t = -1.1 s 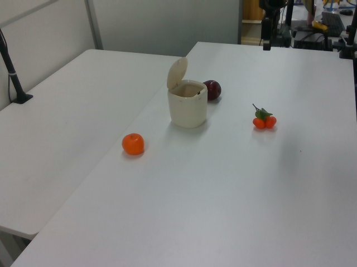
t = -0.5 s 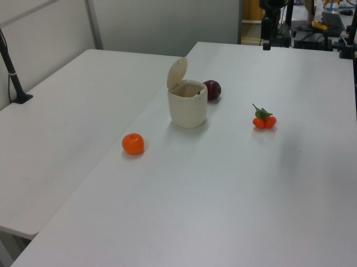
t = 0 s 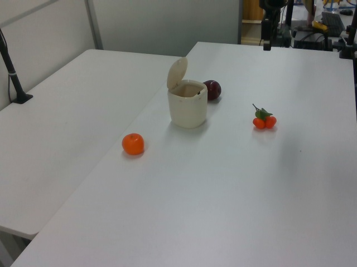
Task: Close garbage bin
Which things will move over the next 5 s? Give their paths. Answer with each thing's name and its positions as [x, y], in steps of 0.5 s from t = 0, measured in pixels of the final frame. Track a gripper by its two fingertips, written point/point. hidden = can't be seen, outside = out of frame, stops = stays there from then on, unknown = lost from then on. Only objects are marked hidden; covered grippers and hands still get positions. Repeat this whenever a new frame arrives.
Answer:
cream garbage bin lid: [177, 73] [177, 73] [177, 73] [177, 73] [177, 73] [177, 73] [178, 73] [181, 76] [185, 85] [187, 88] [187, 88]
gripper: [273, 39]/[267, 50] [270, 47]/[269, 48] [255, 48]/[255, 48] [212, 45]/[212, 45] [186, 47]/[186, 47] [175, 50]/[175, 50] [175, 53]/[174, 53] [183, 64]/[183, 64] [193, 81]/[193, 81] [195, 89]/[195, 89] [196, 87]/[196, 87]

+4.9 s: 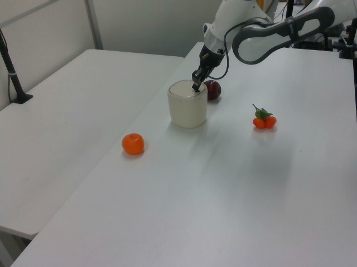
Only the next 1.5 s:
gripper: [195, 88]/[195, 88] [219, 71]/[219, 72] [258, 52]/[258, 52] [265, 48]/[264, 50]

